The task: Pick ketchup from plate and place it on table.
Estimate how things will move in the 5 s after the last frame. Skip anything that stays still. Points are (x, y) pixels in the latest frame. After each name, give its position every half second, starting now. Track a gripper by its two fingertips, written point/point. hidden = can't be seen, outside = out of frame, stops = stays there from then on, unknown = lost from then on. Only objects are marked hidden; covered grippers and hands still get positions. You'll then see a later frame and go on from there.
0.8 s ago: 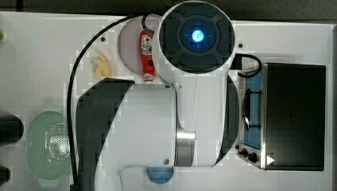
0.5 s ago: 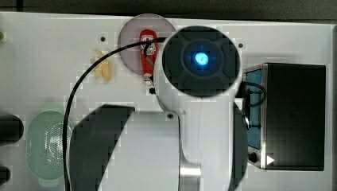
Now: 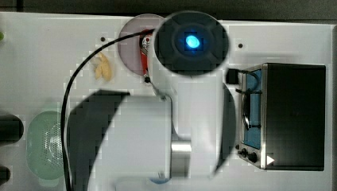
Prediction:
red ketchup bottle: (148, 54) hidden hidden hidden hidden (143, 52) (144, 47) hidden hidden (187, 68) (182, 96)
gripper: (187, 107)/(161, 82) (173, 92)/(150, 76) (167, 77)/(143, 69) (163, 70)/(141, 64) (162, 62)/(141, 59) (159, 60)/(138, 59) (156, 53)/(141, 52) (158, 53)/(143, 52) (167, 49)/(149, 44) (196, 69)/(177, 62) (193, 110)/(177, 104)

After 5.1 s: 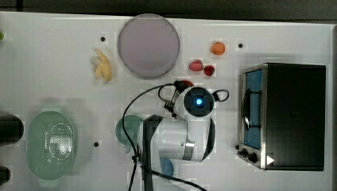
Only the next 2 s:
red ketchup bottle: (181, 105) (175, 114) hidden (175, 116) (175, 116)
gripper: (190, 117)/(175, 111) (186, 124)/(170, 118) (190, 120)/(169, 111) (198, 95)/(176, 75) (200, 93)/(173, 65)

